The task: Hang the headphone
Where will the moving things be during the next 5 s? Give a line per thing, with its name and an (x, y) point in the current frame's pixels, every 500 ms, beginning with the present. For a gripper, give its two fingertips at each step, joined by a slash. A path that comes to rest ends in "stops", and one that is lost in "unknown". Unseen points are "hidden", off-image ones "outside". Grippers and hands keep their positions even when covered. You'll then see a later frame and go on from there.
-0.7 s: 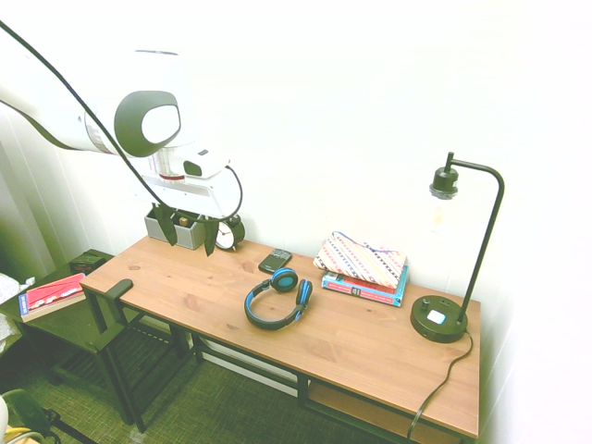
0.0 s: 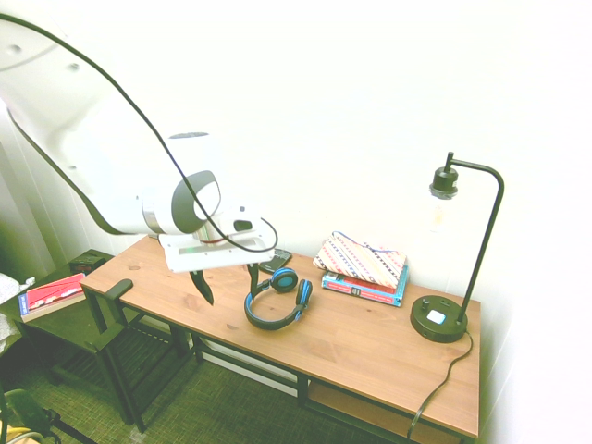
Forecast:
black and blue headphones: (278, 299) (279, 297) (280, 296) (281, 294) (281, 294) (281, 295) (272, 290) (245, 280) (156, 310) (68, 340) (94, 349)
gripper: (248, 289)/(210, 292) (260, 324)/(225, 331) (265, 306)/(230, 314) (259, 295)/(227, 304) (260, 299)/(229, 306) (256, 305)/(239, 308) (256, 311)/(250, 311) (216, 279)/(215, 279) (113, 296)/(113, 296) (39, 328)/(39, 328) (83, 330)/(83, 330)

